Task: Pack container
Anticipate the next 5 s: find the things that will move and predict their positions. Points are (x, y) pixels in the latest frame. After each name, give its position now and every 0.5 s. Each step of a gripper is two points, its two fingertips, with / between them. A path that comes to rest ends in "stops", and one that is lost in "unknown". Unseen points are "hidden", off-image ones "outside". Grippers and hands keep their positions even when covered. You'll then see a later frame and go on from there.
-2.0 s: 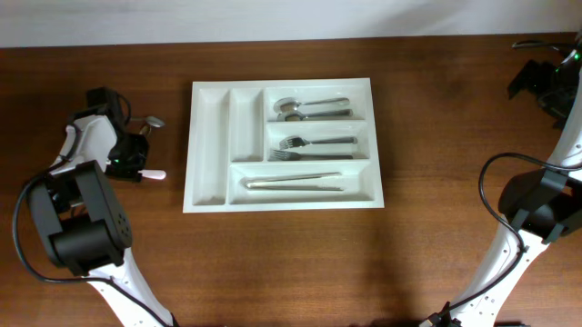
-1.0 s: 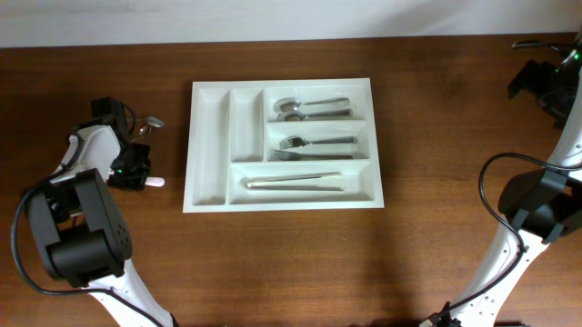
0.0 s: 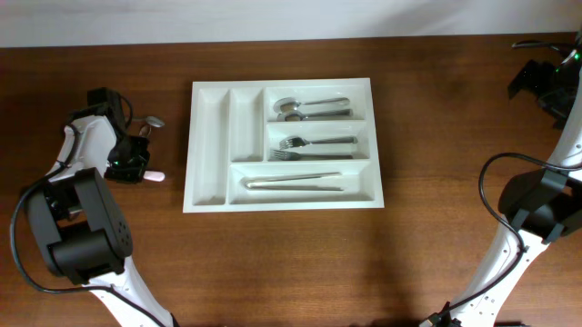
pink plastic knife: (135, 173) (128, 138) (151, 108) (214, 94) (245, 101) (242, 116) (246, 124) (249, 129) stops
robot's left gripper: (141, 177)/(143, 173) (131, 155)/(133, 151) (143, 109)/(147, 106) (218, 95)/(223, 94) (241, 111)/(246, 111) (239, 125)/(243, 125) (242, 130)/(247, 130) (252, 143)/(256, 143) (249, 140)/(259, 140) (239, 124)/(251, 124) (190, 72)/(233, 64)

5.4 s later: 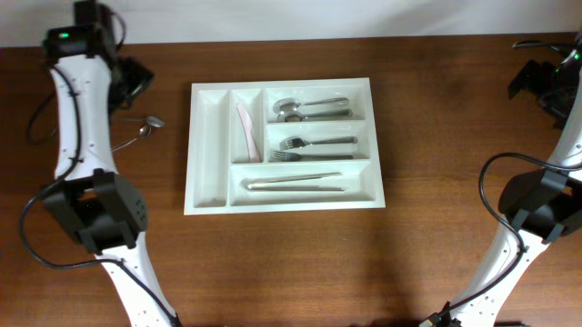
small oval metal spoon: (142, 120) (142, 120) (142, 120) (142, 120) (142, 120) (141, 119) (140, 118) (140, 117) hidden hidden (140, 104)
robot's left gripper: (112, 121)/(143, 89) (121, 137)/(136, 98) (134, 140)/(140, 101) (145, 153)/(142, 119) (136, 161)/(131, 130) (142, 156)/(139, 137) (143, 151)/(140, 129) (158, 140)/(155, 118) (160, 140)/(158, 119) (160, 145)/(158, 124) (154, 142)/(153, 135)

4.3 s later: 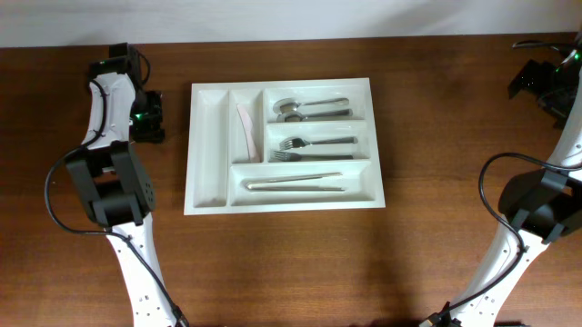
robot's left gripper: (161, 143)/(159, 122) (156, 148)/(154, 128) (153, 142)/(153, 136) (153, 144)/(153, 138) (152, 142)/(152, 135) (147, 133)/(149, 126) (149, 125)/(152, 118) (154, 116)/(159, 110) (169, 127)/(177, 124) (188, 116)/(197, 115) (196, 115)/(206, 115)

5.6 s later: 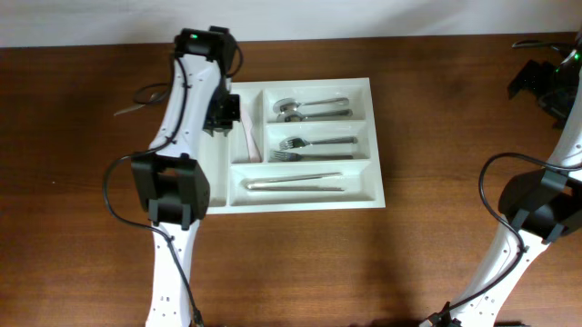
robot's left gripper: (219, 134)/(227, 134) (220, 135)/(229, 135) (213, 144)/(222, 143) (208, 151)/(220, 151) (206, 149)/(224, 149) (184, 85)/(226, 80) (125, 74)/(154, 41) (146, 120)/(158, 85) (143, 112)/(154, 76) (153, 114)/(168, 83) (155, 112)/(165, 94)

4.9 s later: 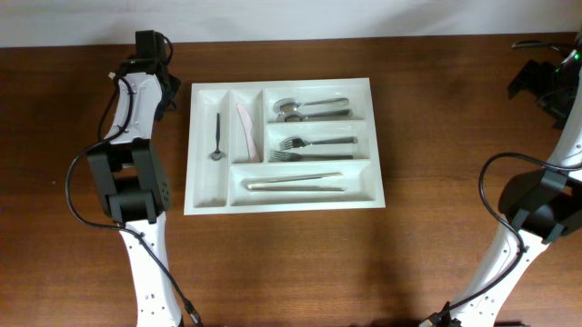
robot's left gripper: (154, 111)/(166, 91) (147, 114)/(161, 95) (145, 111)/(157, 100) (151, 108)/(151, 108) (150, 117)/(150, 117) (131, 92)/(131, 92) (160, 115)/(160, 115) (209, 109)/(209, 109) (219, 144)/(219, 144) (219, 149)/(220, 149) (212, 144)/(228, 152)

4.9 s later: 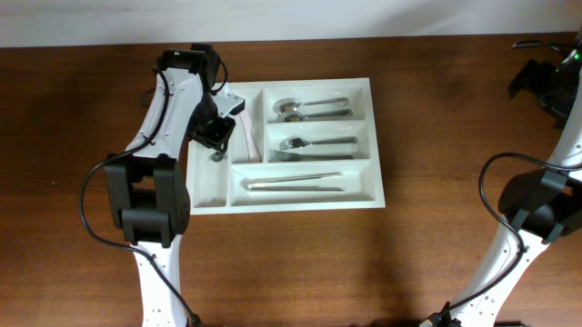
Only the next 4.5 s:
robot's left gripper: (214, 146)/(226, 151) (204, 117)/(233, 131) (136, 96)/(183, 90) (88, 121)/(130, 97) (90, 121)/(132, 98) (90, 121)/(132, 98) (92, 133)/(134, 110) stops
robot's right gripper: (513, 96)/(552, 123) (513, 96)/(552, 123) (513, 96)/(552, 123) (513, 96)/(552, 123) (513, 96)/(552, 123) (513, 96)/(552, 123) (513, 96)/(552, 123) (513, 96)/(552, 123) (513, 96)/(552, 123) (511, 76)/(547, 105)

